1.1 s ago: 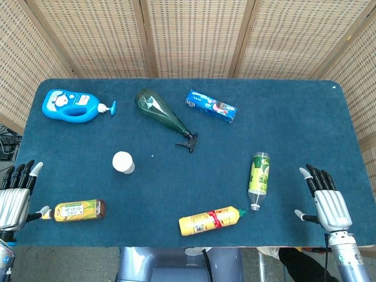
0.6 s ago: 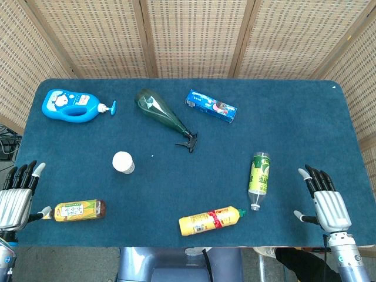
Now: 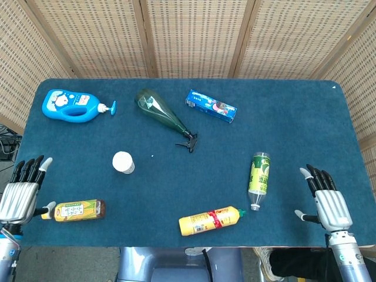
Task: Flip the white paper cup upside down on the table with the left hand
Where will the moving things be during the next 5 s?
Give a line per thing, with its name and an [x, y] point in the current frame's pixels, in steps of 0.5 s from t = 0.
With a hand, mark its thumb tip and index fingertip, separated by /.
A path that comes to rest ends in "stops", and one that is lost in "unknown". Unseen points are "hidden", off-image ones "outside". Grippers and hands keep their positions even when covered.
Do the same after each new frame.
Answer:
white paper cup: [123, 163] [123, 163] [123, 163] [123, 163] [123, 164] [125, 162] [126, 163] [125, 167] [119, 166] stops
left robot hand: [54, 203]/[51, 159] [76, 182]/[82, 145] [105, 176]/[116, 145] [117, 174]/[127, 144] [120, 173]/[128, 147] [123, 170]/[126, 150] [124, 170]/[125, 153] [123, 174]/[122, 159] [115, 175]/[116, 155] [116, 173]/[118, 143] [121, 178]/[125, 155]

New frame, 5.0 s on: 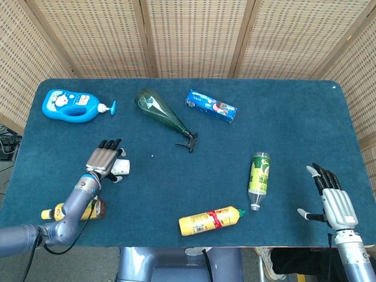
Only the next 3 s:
white paper cup: [116, 167] [116, 167] [116, 166] [120, 155] [123, 159] [126, 167] [126, 167]
left robot hand: [121, 178]/[125, 155] [123, 179]/[128, 156] [122, 176]/[128, 156] [126, 164]/[126, 145] [128, 166]/[127, 149] [129, 173]/[126, 157] [125, 173]/[118, 141]

